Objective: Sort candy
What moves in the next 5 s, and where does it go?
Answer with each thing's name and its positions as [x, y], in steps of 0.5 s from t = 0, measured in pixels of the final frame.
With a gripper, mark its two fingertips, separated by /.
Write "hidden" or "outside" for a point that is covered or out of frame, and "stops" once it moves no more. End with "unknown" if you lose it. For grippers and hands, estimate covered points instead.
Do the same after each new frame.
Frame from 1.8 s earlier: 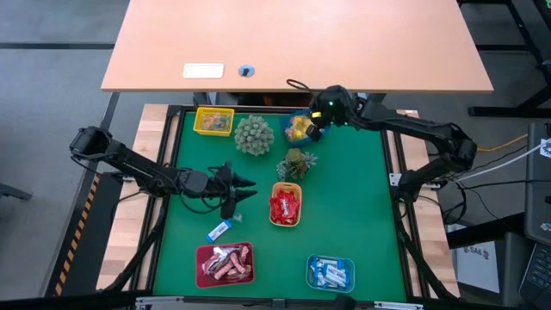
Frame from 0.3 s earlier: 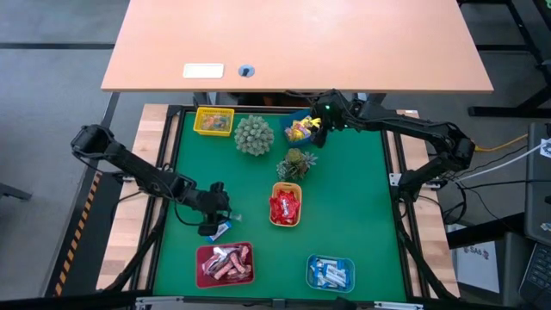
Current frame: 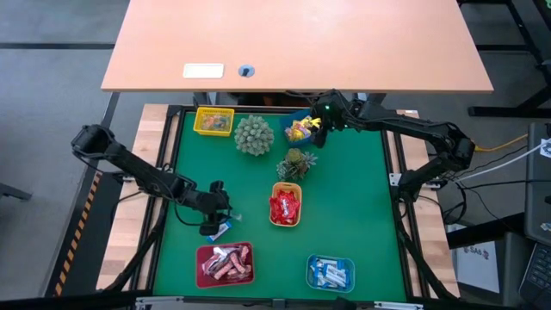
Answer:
clear-wrapped candy: [237, 217] [237, 217] [238, 217] [243, 211] [248, 164] [226, 118] [222, 109] hidden hidden hidden [215, 121]
robot's left gripper: [233, 211]/[232, 218] [235, 214]/[234, 221] [238, 215]/[238, 221] [245, 210]/[245, 214] [251, 165]/[253, 167] [226, 114]/[229, 115] [219, 111]/[222, 112] [213, 111]/[216, 113] [213, 105]/[221, 109] [251, 132]/[254, 139] [256, 189]/[253, 197]
robot's right gripper: [309, 128]/[315, 118] [309, 129]/[315, 118] [310, 129]/[316, 119] [316, 134]/[321, 123] [315, 154]/[317, 141] [315, 174]/[315, 160] [315, 174]/[315, 160] [315, 174]/[315, 160] [315, 174]/[314, 159] [313, 168]/[314, 154] [313, 168]/[314, 154]

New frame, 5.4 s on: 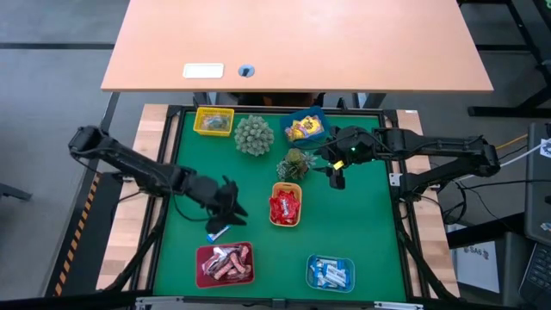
blue and white candy bar: [219, 231] [219, 231] [219, 231] [219, 231] [219, 230] [219, 229] [224, 225] [232, 220] [245, 212] [261, 204] [271, 202]
robot's left gripper: [249, 215]/[247, 222] [221, 222]/[223, 230] [217, 227]/[219, 235] [216, 226]/[219, 234] [218, 222]/[221, 229] [219, 224]/[221, 229] [224, 222]/[225, 227] [233, 218]/[235, 222] [245, 210]/[247, 214] [262, 202]/[264, 206] [273, 201]/[274, 206]
robot's right gripper: [314, 169]/[314, 155] [315, 170]/[316, 156] [317, 171]/[317, 157] [317, 171]/[317, 157] [317, 171]/[317, 157] [317, 171]/[317, 157] [317, 171]/[317, 157] [317, 171]/[317, 157] [317, 177]/[316, 162] [318, 181]/[316, 167] [311, 182]/[313, 170]

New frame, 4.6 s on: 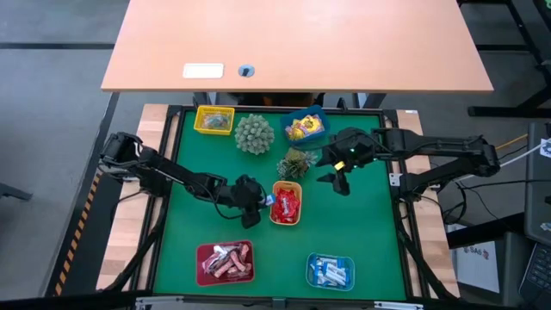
blue and white candy bar: [264, 202] [272, 202] [279, 193] [279, 188] [278, 187] [278, 186] [278, 187] [292, 188] [307, 202] [321, 229] [330, 245]
robot's left gripper: [265, 202]/[266, 206] [274, 201]/[275, 206] [281, 191]/[282, 196] [281, 187]/[282, 192] [281, 185]/[282, 190] [280, 185]/[282, 190] [280, 184]/[283, 194] [281, 183]/[283, 193] [282, 182]/[284, 192] [270, 168]/[272, 180] [218, 148]/[220, 160]
robot's right gripper: [317, 181]/[316, 167] [311, 183]/[312, 171] [296, 184]/[300, 174] [283, 188]/[287, 180] [282, 190]/[284, 183] [282, 186]/[283, 185] [281, 187]/[282, 186] [295, 187]/[295, 185] [310, 203]/[310, 202] [324, 228]/[324, 226] [335, 248]/[335, 246]

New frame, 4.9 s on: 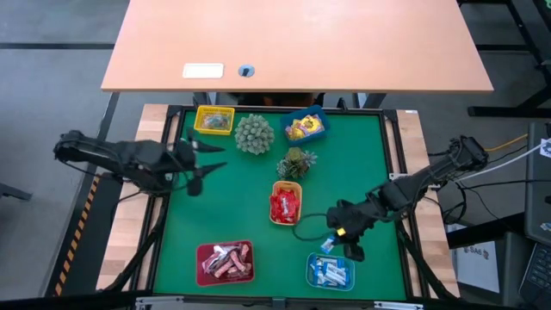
blue and white candy bar: [330, 243] [333, 253] [337, 264] [341, 275] stops
robot's left gripper: [228, 151]/[230, 163] [202, 149]/[202, 160] [207, 160]/[207, 170] [207, 160]/[208, 171] [207, 159]/[208, 169] [213, 162]/[214, 172] [216, 157]/[218, 167] stops
robot's right gripper: [333, 244]/[332, 242] [340, 269]/[339, 267] [339, 274]/[339, 271] [339, 274]/[339, 271] [346, 282]/[344, 272] [353, 254]/[349, 244] [365, 203]/[361, 192] [364, 196]/[360, 185] [348, 194]/[347, 183] [343, 172]/[344, 162] [343, 157]/[346, 148]

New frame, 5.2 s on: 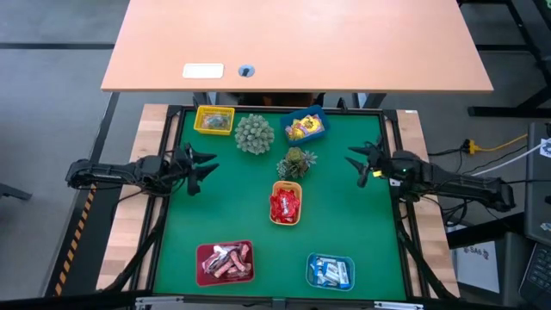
robot's right gripper: [344, 157]/[348, 148] [345, 162]/[348, 154] [345, 163]/[348, 155] [351, 148]/[357, 145] [346, 156]/[351, 152] [342, 160]/[347, 155] [342, 160]/[346, 153] [340, 163]/[343, 154] [344, 167]/[345, 159] stops

